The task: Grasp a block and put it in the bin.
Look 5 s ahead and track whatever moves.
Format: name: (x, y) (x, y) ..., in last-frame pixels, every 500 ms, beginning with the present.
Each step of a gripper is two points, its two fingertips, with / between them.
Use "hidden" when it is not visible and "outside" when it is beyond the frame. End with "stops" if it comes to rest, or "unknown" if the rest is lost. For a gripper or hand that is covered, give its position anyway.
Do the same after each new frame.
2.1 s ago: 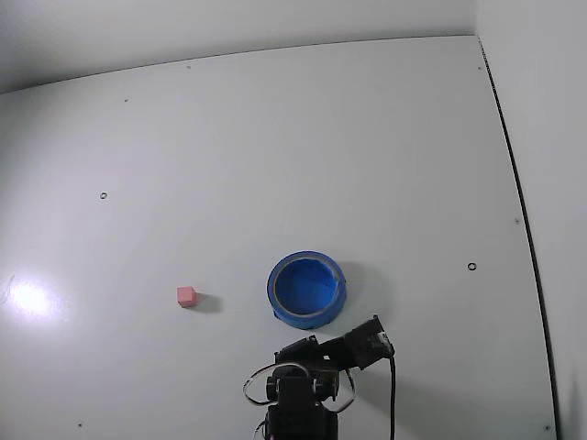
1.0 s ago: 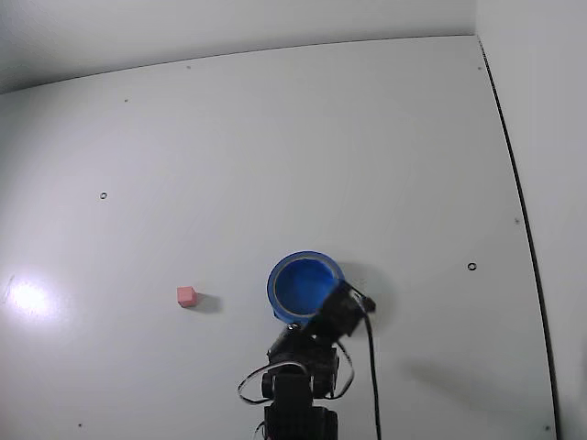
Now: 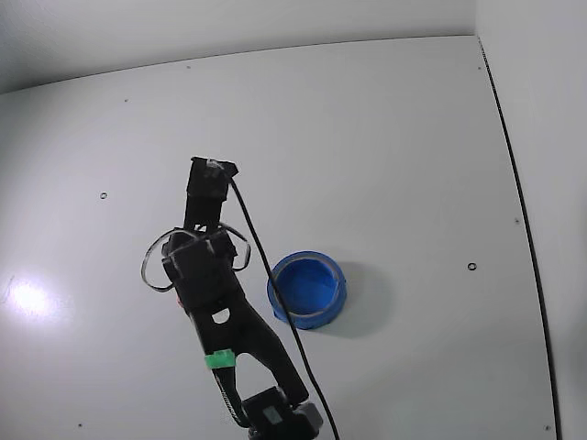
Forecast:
gripper: (205, 253)/(170, 240) (175, 292)/(143, 285) (180, 299)/(149, 292) (184, 304)/(154, 300) (201, 289)/(171, 281) (201, 289)/(171, 281) (206, 295)/(176, 288) (208, 293)/(197, 290) (264, 246)/(255, 238) (304, 267)/(295, 259) (306, 270)/(292, 256)

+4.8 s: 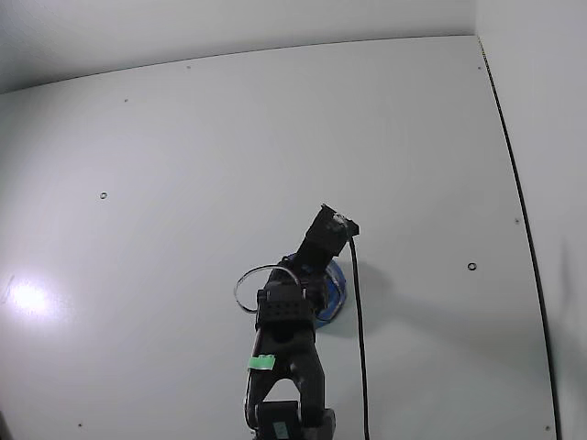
gripper: (307, 274)/(291, 259) (298, 240)/(297, 239) (295, 273)/(295, 271) (302, 316)/(302, 314) (305, 326)/(304, 323) stops

